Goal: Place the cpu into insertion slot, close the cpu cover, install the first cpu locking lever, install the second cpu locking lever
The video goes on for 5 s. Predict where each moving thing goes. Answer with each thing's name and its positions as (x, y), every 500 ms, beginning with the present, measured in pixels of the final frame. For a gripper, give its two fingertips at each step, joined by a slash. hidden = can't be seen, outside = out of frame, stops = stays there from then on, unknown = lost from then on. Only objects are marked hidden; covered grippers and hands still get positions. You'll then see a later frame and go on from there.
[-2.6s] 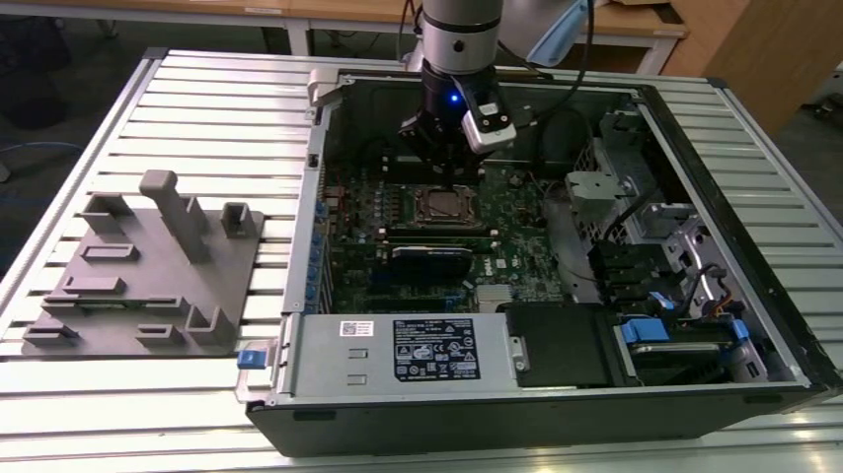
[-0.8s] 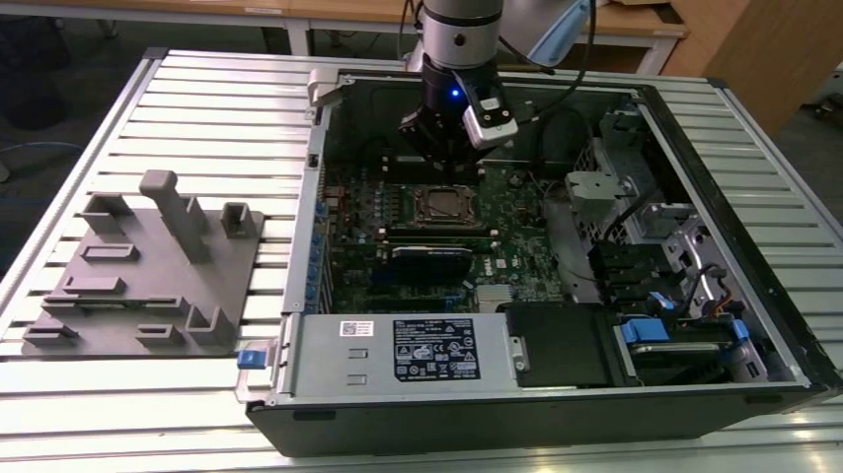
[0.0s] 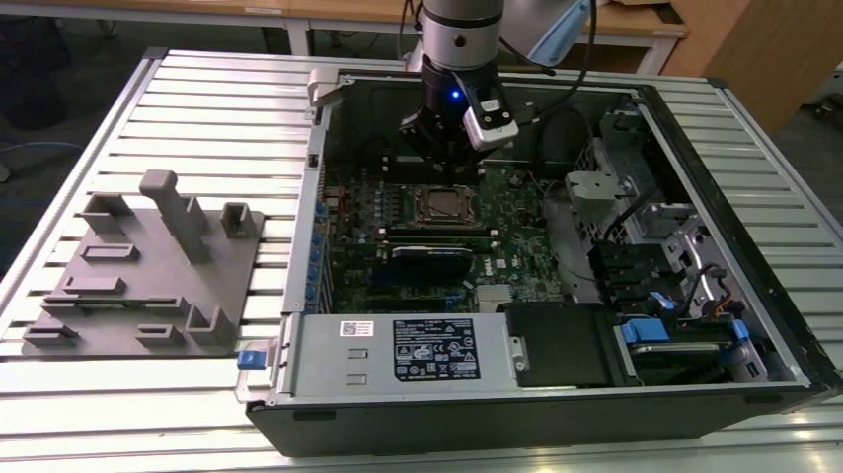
gripper: (448, 189)/(447, 189) (448, 192)/(448, 192) (448, 196)/(448, 196) (449, 199)/(449, 199) (449, 202)/(449, 202) (449, 203)/(449, 203) (450, 204)/(449, 204) (450, 206)/(450, 206) (450, 211)/(450, 211) stops

